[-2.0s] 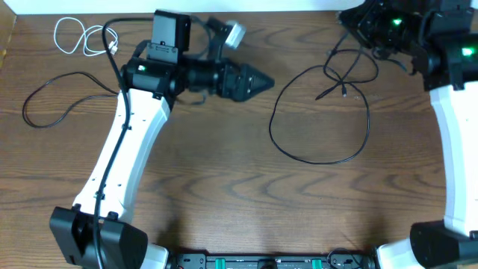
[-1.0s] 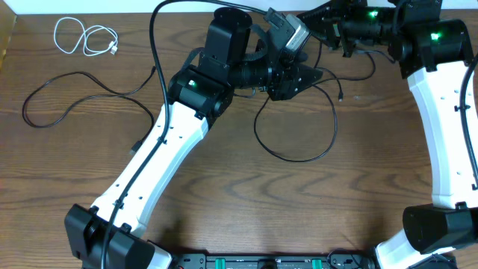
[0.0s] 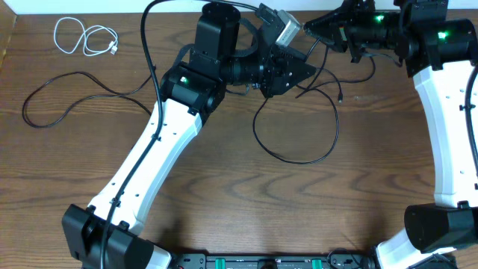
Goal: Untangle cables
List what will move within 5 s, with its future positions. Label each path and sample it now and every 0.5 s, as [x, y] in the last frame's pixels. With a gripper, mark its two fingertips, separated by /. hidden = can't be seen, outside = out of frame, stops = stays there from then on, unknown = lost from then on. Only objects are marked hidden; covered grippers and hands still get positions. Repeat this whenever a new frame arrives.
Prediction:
long black USB cable: [314, 96] [313, 96] [301, 84] [274, 67] [243, 63] [228, 79] [218, 99] [208, 120] [170, 122] [149, 127] [145, 132]
robot's left gripper: [307, 59]/[314, 70] [311, 67]/[312, 68] [299, 58]/[300, 59] outside outside outside [206, 2]/[207, 2] [114, 66]/[116, 65] [27, 95]/[29, 94] outside outside
robot's right gripper: [306, 28]/[306, 28] [304, 29]/[304, 29] [303, 17]/[320, 42] [377, 40]/[401, 69] [385, 51]/[416, 77] [382, 51]/[413, 77] [373, 52]/[405, 76] stops

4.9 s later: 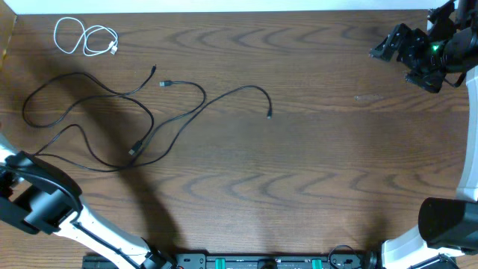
long black USB cable: [149, 130] [125, 137] [119, 137] [113, 138] [107, 138] [107, 138] [107, 138] [107, 138] [109, 138] [103, 144] [111, 150]
robot's left gripper: outside outside outside [44, 104]/[51, 92] [120, 102]/[144, 96] [155, 107]/[178, 109] [170, 107]/[191, 112] [174, 108]/[185, 111] [182, 113]/[183, 113] [177, 114]/[179, 114] [172, 122]/[173, 122]

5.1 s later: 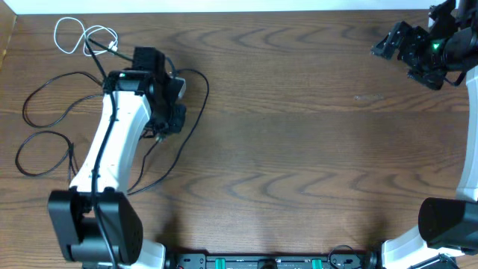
long black USB cable: [114, 152] [115, 149] [124, 148] [125, 148] [125, 148] [125, 148] [121, 150] [112, 149] [107, 148] [104, 149] [102, 149]
robot's left gripper: [172, 127]/[174, 128] [188, 107]/[189, 107] [166, 108]/[190, 109] [74, 123]/[100, 109] [58, 151]/[78, 136] [71, 160]/[88, 148] [60, 162]/[61, 161] [37, 152]/[38, 152] [18, 166]/[20, 166] [9, 163]/[11, 162] outside/[28, 153]

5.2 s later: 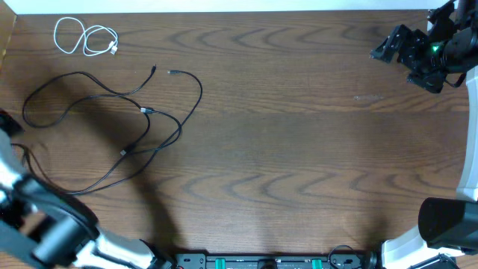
robot's left gripper: outside [59, 94]/[79, 77] [152, 113]/[170, 111] [161, 128]/[180, 131] [164, 137]/[182, 139] [173, 137]/[174, 138] [177, 109]/[178, 109] [183, 114]/[185, 114] [180, 117]/[192, 120] [184, 120]/[188, 120] [192, 138]/[193, 138]

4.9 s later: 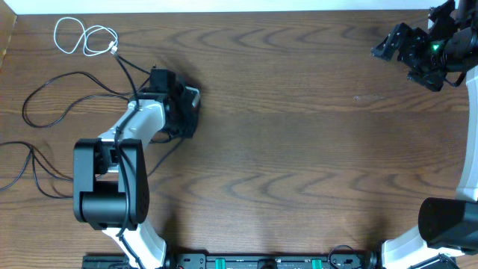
long black USB cable: [101, 152] [102, 161] stops
robot's left gripper: [190, 131]/[191, 131] [193, 153]/[194, 153] [181, 147]/[205, 153] [171, 113]/[203, 114] [174, 126]/[191, 120] [178, 127]/[187, 122] [182, 123]/[183, 122] [191, 113]/[192, 112] [168, 132]/[184, 126] [174, 139]/[194, 135] [183, 144]/[196, 142]

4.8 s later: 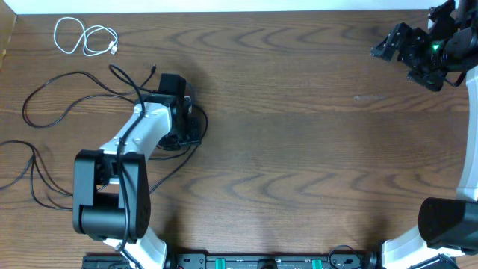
robot's left gripper: [181, 142]/[197, 140] [189, 142]/[190, 142] [196, 139]/[198, 139] [203, 139]/[204, 139] [202, 142]/[215, 141] [198, 138]/[215, 138] [109, 124]/[125, 111] [73, 158]/[85, 142] [64, 174]/[76, 156] [61, 189]/[71, 162] [80, 218]/[86, 185]
robot's right gripper: [374, 51]/[407, 73] [374, 51]/[407, 73] [374, 51]/[407, 73] [374, 51]/[407, 73] [374, 51]/[407, 73] [374, 51]/[407, 73] [374, 51]/[407, 73] [363, 49]/[397, 69] [359, 49]/[393, 69] stops

